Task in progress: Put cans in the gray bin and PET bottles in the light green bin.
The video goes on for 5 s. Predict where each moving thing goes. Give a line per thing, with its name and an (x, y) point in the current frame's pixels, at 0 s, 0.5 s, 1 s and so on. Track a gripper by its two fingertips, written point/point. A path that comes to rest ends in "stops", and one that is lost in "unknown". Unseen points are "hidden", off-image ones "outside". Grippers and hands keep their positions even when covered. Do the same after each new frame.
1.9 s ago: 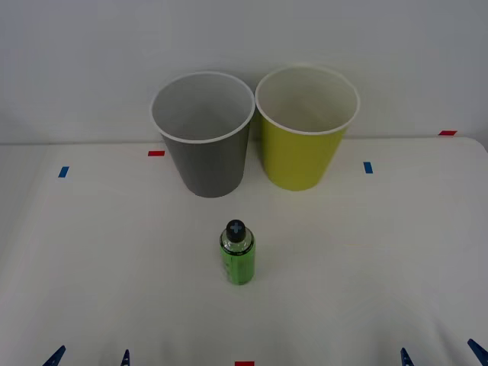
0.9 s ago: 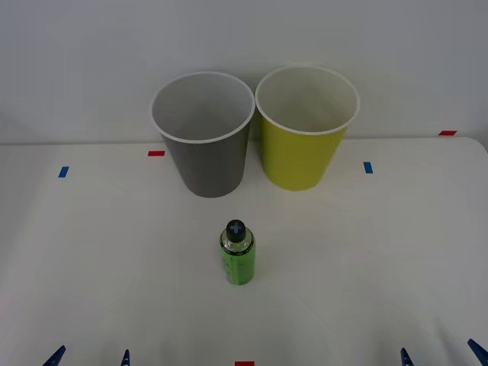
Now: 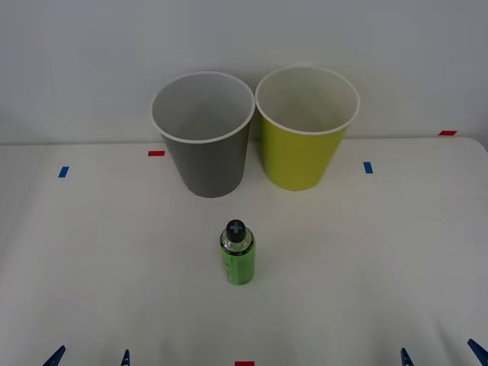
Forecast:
robot's left gripper: (125, 354)/(66, 349) (125, 354)/(66, 349) (125, 354)/(66, 349) (129, 354)/(88, 349) (155, 332)/(102, 314) (189, 325)/(140, 295) (216, 296)/(170, 266) (233, 276)/(187, 249) (245, 283)/(199, 254) (250, 276)/(203, 247) (260, 264)/(214, 236)

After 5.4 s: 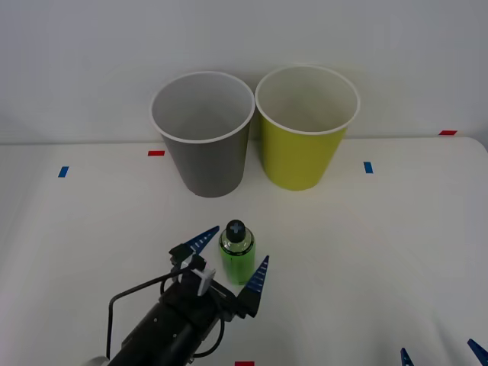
green-labeled PET bottle with black cap: (237, 253) (237, 253) (237, 253) (236, 253) (232, 241) (212, 216) (187, 188) (169, 119) (195, 46) (262, 23) (312, 25)
robot's left gripper: (265, 259)/(219, 230) (268, 252)/(223, 224) (267, 250)/(225, 224) (250, 240)/(241, 234) (246, 235)/(238, 229) (225, 211)/(216, 205) (201, 184)/(191, 179) (183, 111)/(172, 106) (210, 28)/(197, 23) outside outside

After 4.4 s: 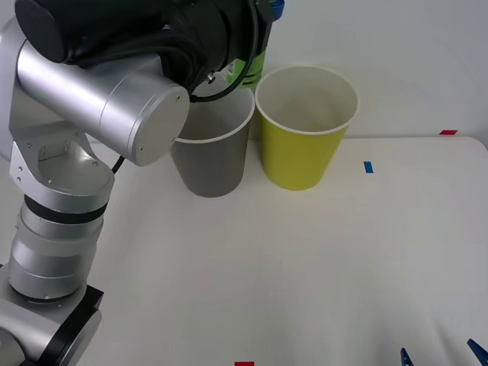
green-labeled PET bottle with black cap: (251, 23) (307, 24) (317, 29) (323, 34) (323, 35) (320, 67) (310, 126) (302, 135) (292, 145) (295, 148) (304, 147)
robot's left gripper: outside outside (349, 8)/(338, 5) (338, 12)/(327, 9) (340, 13)/(329, 10) (356, 17)/(308, 4) (342, 21)/(287, 5) (305, 13)/outside (235, 43)/(174, 19) (181, 93)/(117, 74) (151, 146)/(87, 131)

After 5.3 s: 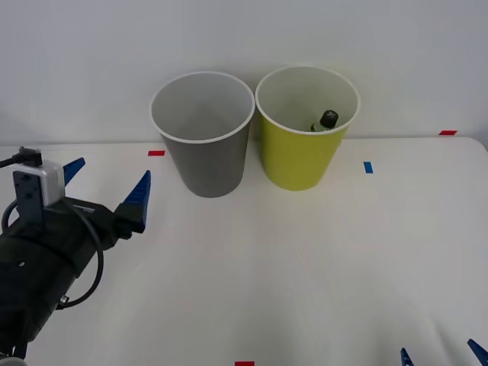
green-labeled PET bottle with black cap: (310, 143) (300, 149) (302, 148) stops
robot's left gripper: (146, 175)/(85, 163) (143, 196)/(85, 185) (144, 238)/(88, 227) (138, 293)/(81, 284) (141, 331)/(83, 322) (139, 353)/(80, 342) stops

